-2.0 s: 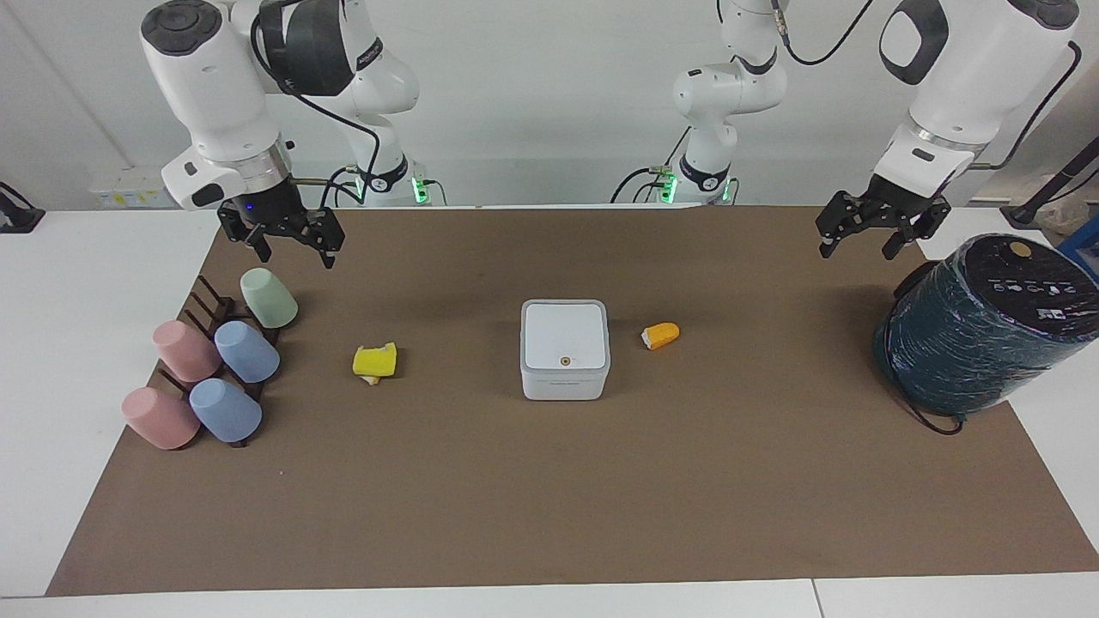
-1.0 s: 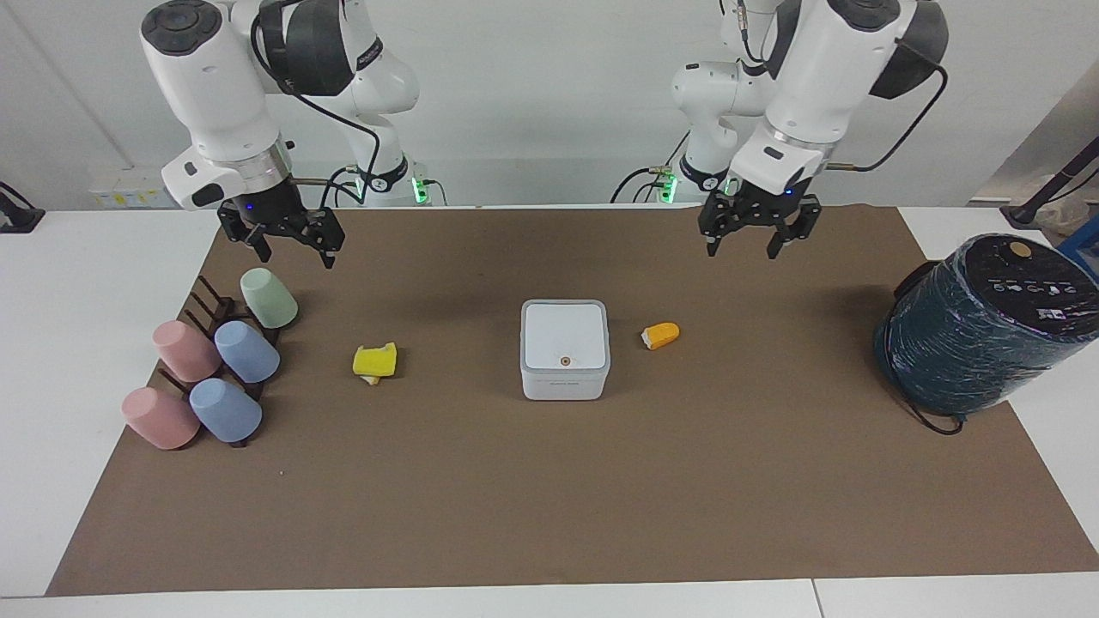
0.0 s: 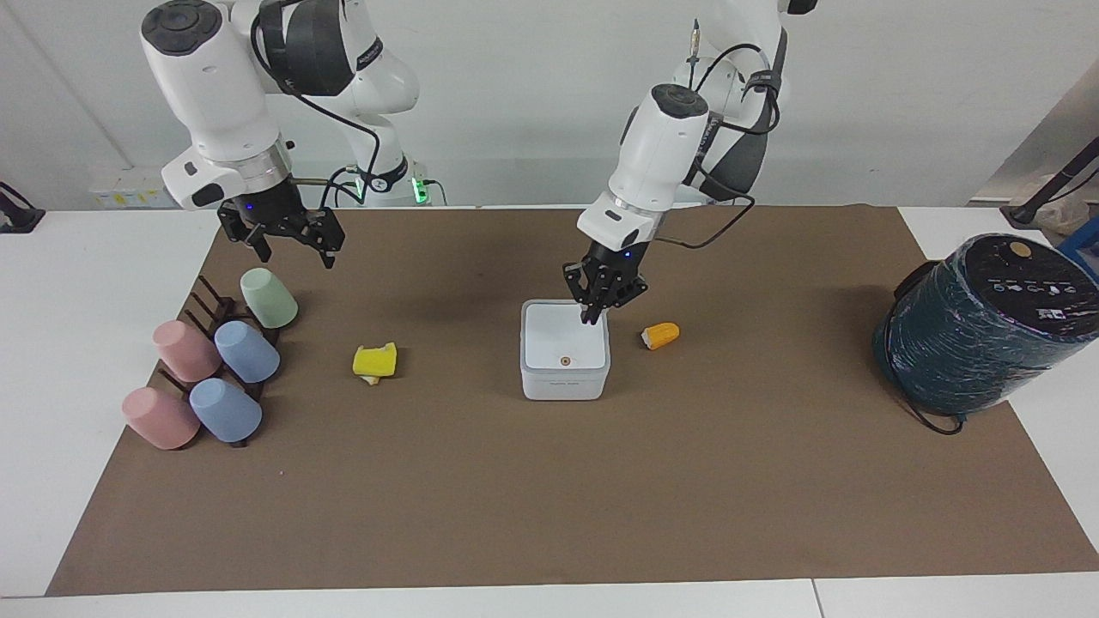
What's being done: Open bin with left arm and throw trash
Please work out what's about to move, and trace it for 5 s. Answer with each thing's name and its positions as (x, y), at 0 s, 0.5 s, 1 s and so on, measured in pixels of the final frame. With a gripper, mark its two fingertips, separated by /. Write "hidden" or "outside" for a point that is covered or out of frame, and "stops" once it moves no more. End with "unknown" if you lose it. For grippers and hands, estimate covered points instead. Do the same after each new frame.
robot's left gripper: (583, 322)/(591, 323) (567, 341)/(575, 342) (563, 350)/(570, 351) (569, 345)/(582, 346) (644, 345)/(661, 345) (654, 343)/(689, 343) (662, 318)/(705, 340) (659, 314)/(690, 342) (644, 316)/(669, 342) (650, 334)/(662, 346) (657, 343)/(674, 354)

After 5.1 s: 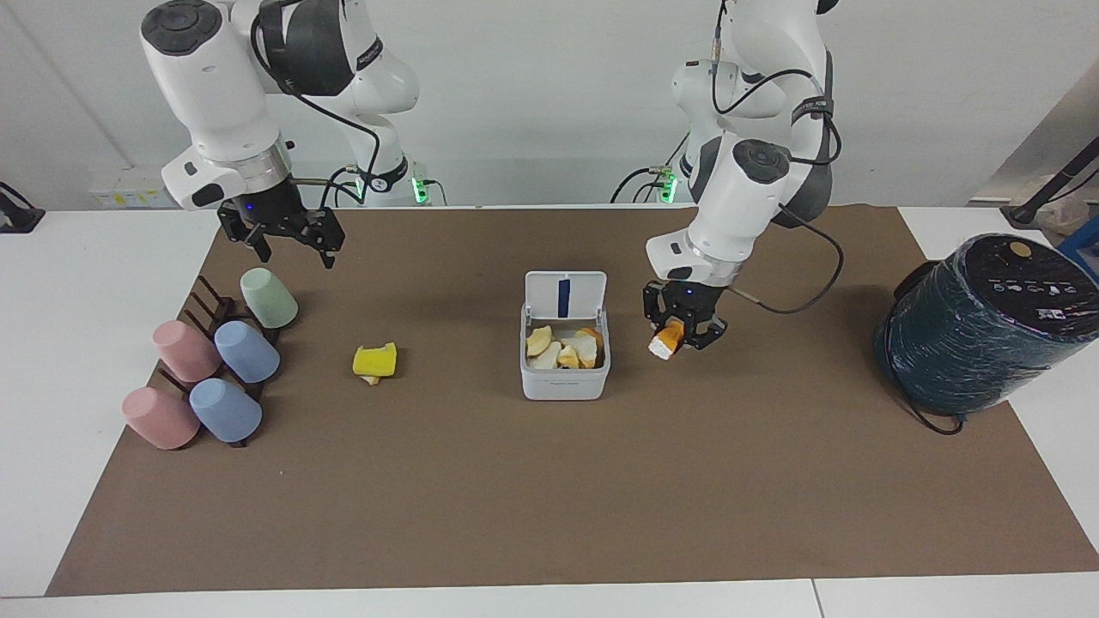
orange and white scrap: (668, 340) (601, 316) (580, 329) (565, 342) (560, 342) (558, 337) (561, 335) (569, 329) stops
robot's left gripper: (656, 340)/(674, 351) (587, 318)/(606, 323) (564, 332)/(583, 336) (549, 348)/(567, 352) (541, 350)/(559, 354) (537, 348)/(566, 355) (533, 337)/(577, 346) (536, 311)/(584, 322) (543, 286)/(594, 297) (645, 308)/(700, 310) (800, 309)/(853, 306)
robot's right gripper: (269, 258)/(328, 264) (269, 258)/(328, 264) (269, 258)/(328, 264) (269, 258)/(328, 264) (269, 258)/(328, 264) (269, 258)/(328, 264) (269, 258)/(328, 264) (267, 258)/(326, 264) (263, 263)/(321, 270) (284, 311)/(340, 315) (325, 346)/(376, 347)

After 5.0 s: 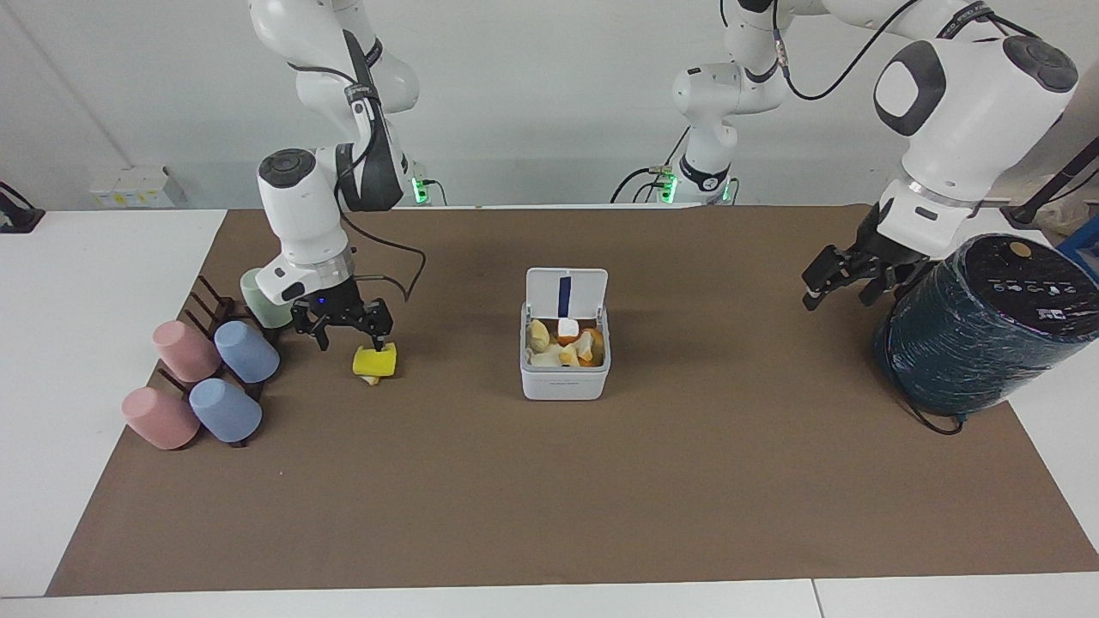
yellow scrap: (374, 360) (383, 362) (395, 365) (442, 359) (528, 334) (558, 331) stops
triangular bread piece: (373, 364) (373, 364) (373, 364) (373, 364) (373, 364) (373, 364) (373, 364) (373, 364) (373, 364) (373, 364) (397, 364)
robot's left gripper: (808, 306)/(861, 302) (832, 291)/(888, 282) (813, 283)/(868, 275) stops
robot's right gripper: (327, 347)/(377, 348) (341, 362)/(386, 362) (375, 366)/(381, 365) (419, 361)/(419, 361) (512, 333)/(513, 333) (548, 329)/(563, 329) (492, 340)/(541, 340) (403, 366)/(450, 370) (347, 374)/(392, 375) (347, 372)/(392, 372) (365, 376)/(384, 376)

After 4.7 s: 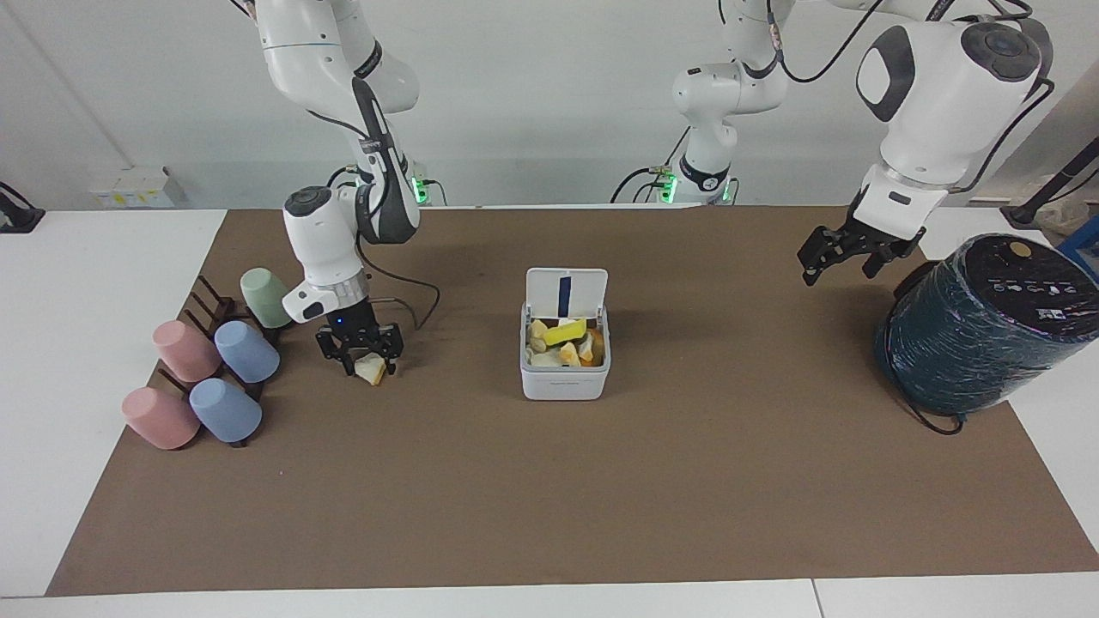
triangular bread piece: (373, 364) (412, 364) (448, 363) (475, 355) (525, 335) (570, 344) (567, 344) (559, 342) stops
robot's right gripper: (353, 373)/(391, 372) (377, 374)/(390, 375) (433, 368)/(434, 368) (456, 353)/(457, 354) (511, 340)/(511, 340) (555, 350)/(555, 350) (541, 351)/(559, 356) (482, 340)/(526, 346) (358, 320)/(412, 321) (310, 265)/(368, 271) (286, 249)/(346, 254)

